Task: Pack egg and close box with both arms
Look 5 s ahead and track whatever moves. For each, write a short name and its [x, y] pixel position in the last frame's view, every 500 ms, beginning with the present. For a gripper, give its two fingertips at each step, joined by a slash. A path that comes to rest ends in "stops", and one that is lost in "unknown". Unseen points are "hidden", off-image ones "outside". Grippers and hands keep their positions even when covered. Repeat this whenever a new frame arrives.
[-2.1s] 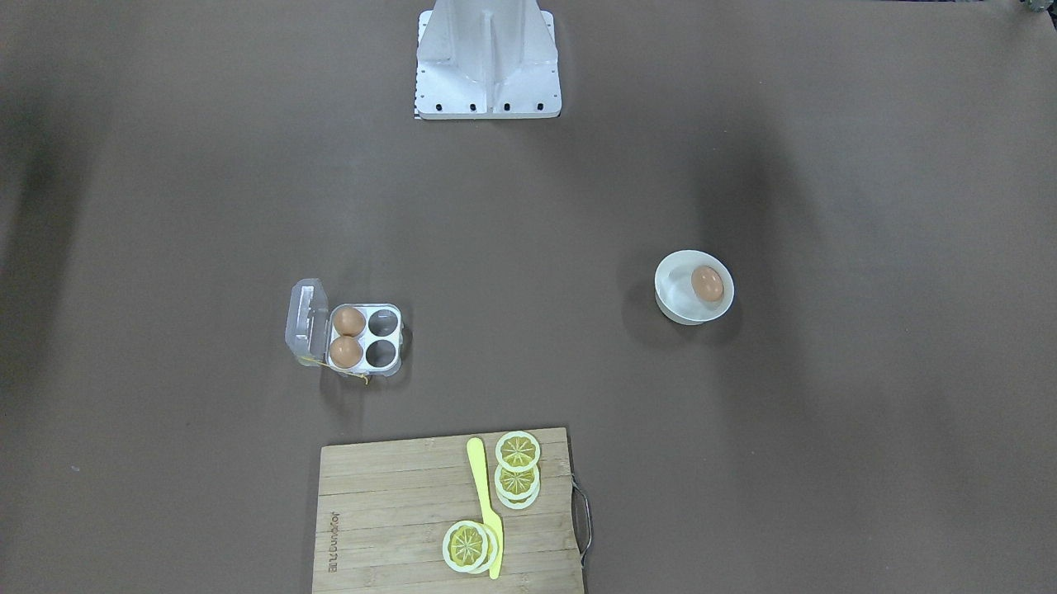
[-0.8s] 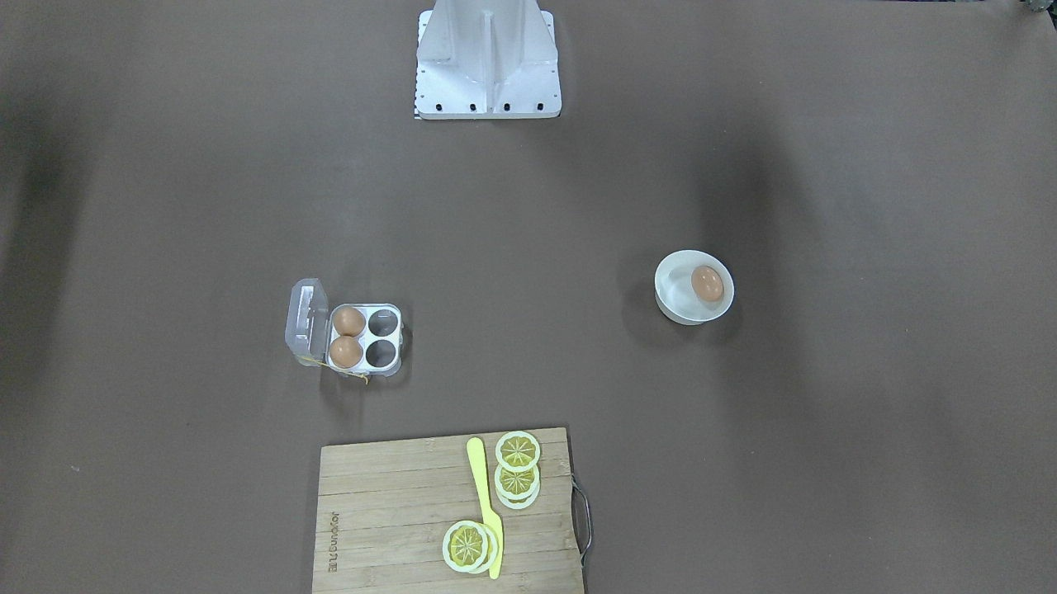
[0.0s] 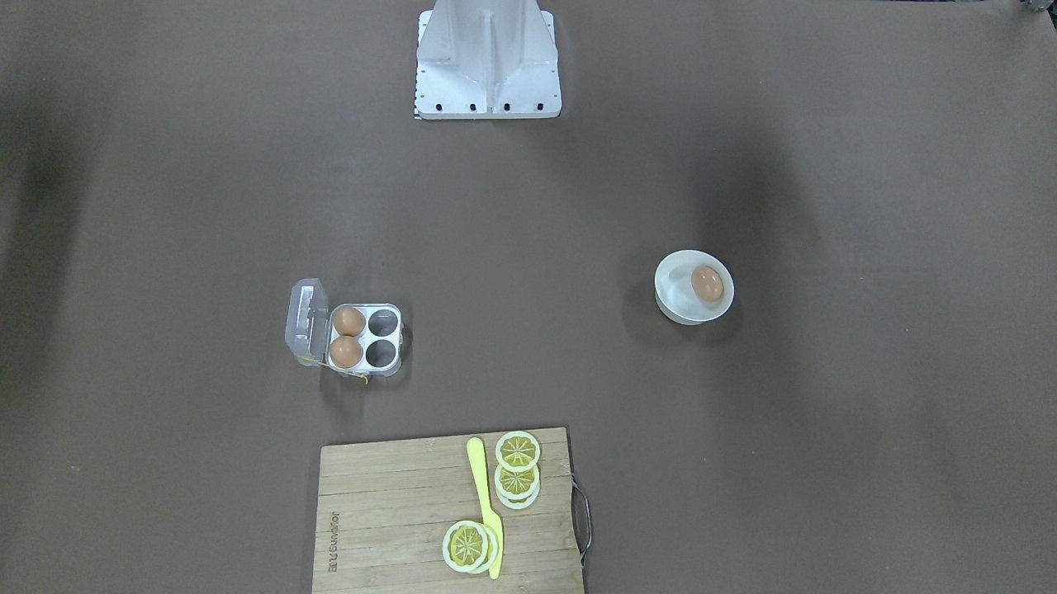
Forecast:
robot's left gripper: outside outside outside/[1032, 267] [899, 267]/[843, 275] [760, 260]/[700, 269] [723, 268]/[669, 276] [722, 276]/[677, 283] stops

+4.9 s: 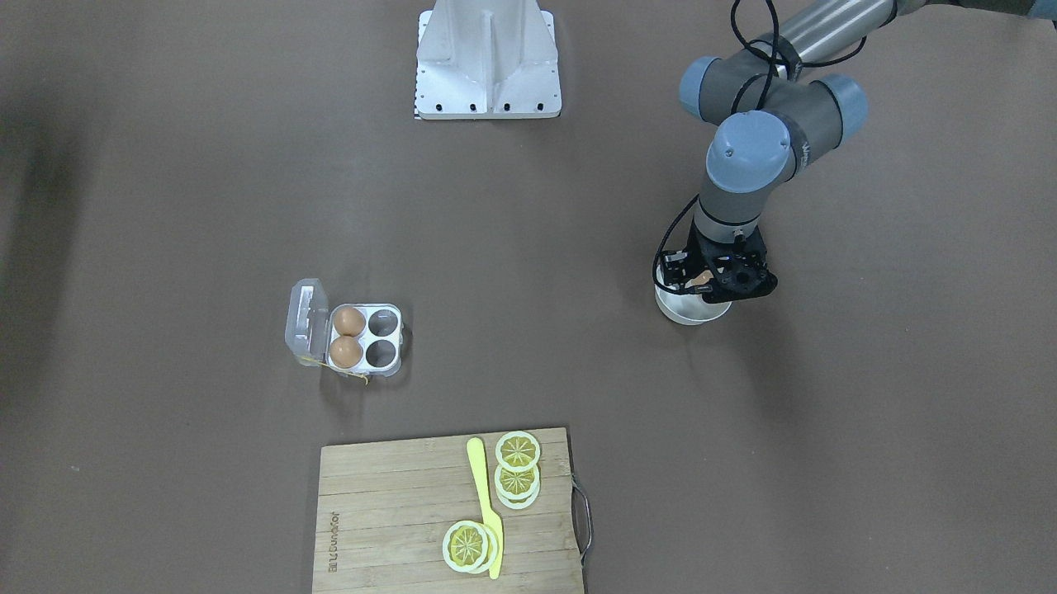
brown egg: [704, 280] [700, 278] [697, 276] [694, 274] [694, 274] [696, 274] [704, 273] [684, 272] [585, 272] [501, 277] [450, 293]
robot's left gripper: [724, 284]/[681, 290] [719, 281]/[676, 287] [716, 280]/[674, 286] [711, 278]/[672, 283] [707, 279]/[675, 283] [704, 278]/[676, 282] [711, 276]/[682, 279] [713, 272]/[681, 275] [614, 287]/[582, 285] [501, 271]/[469, 265] [425, 296]/[392, 291]

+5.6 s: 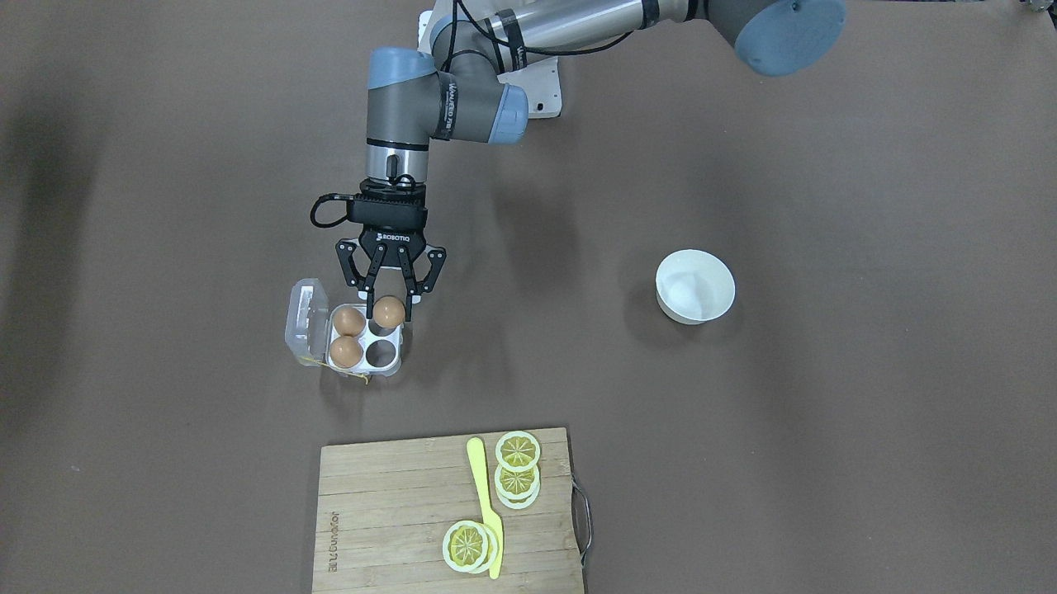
brown egg: [388, 312] [385, 318] [382, 325] [379, 330] [377, 334] [378, 340] [379, 347] stops
robot's left gripper: [406, 319]/[373, 316] [404, 326]/[371, 324] [399, 333]/[366, 331] [398, 335]/[365, 333] [399, 334]/[356, 330] [407, 331]/[349, 326] [403, 336]/[341, 329] [454, 353]/[415, 347] [547, 336]/[545, 335] [741, 326]/[676, 324] [893, 324]/[808, 323]
robot's right gripper: outside outside outside outside outside outside outside outside outside [42, 258]/outside [180, 291]/[126, 297]

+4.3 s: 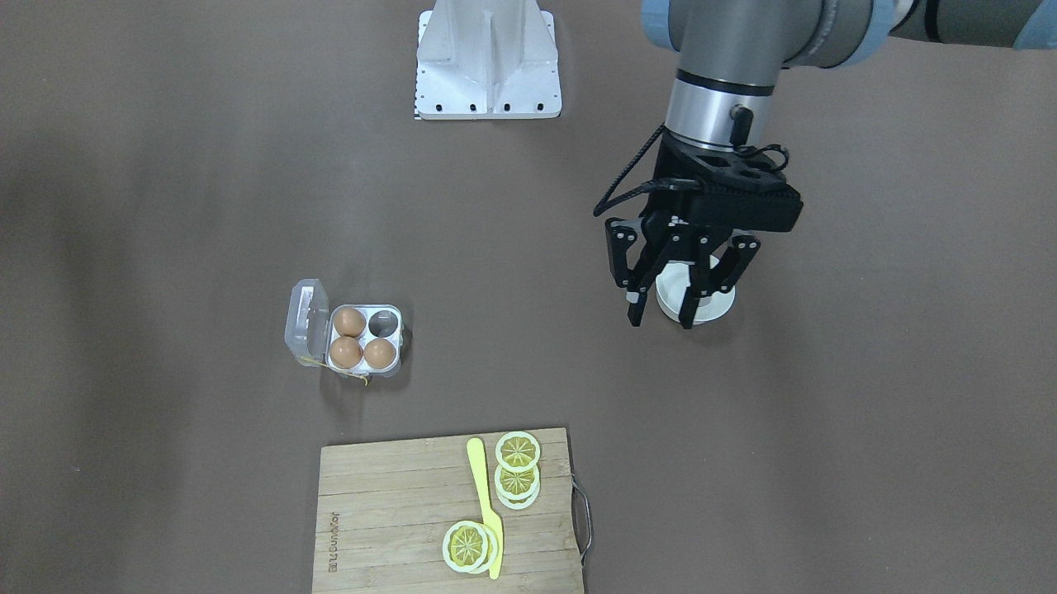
robot's left gripper: [681, 325]/[642, 323] [862, 323]/[778, 321] [924, 325]/[838, 324] [936, 323]/[850, 322] [941, 327]/[855, 327] [951, 328]/[864, 328] [952, 329]/[865, 329] [953, 327]/[865, 326] [977, 325]/[890, 326] outside/[974, 307] outside
robot's right gripper: outside [149, 280]/[88, 288] [214, 305]/[191, 308] [239, 325]/[239, 325] [264, 326]/[264, 326] [296, 323]/[296, 323] [330, 329]/[330, 329] [349, 329]/[349, 329] [307, 347]/[292, 348] [88, 361]/[14, 367] outside

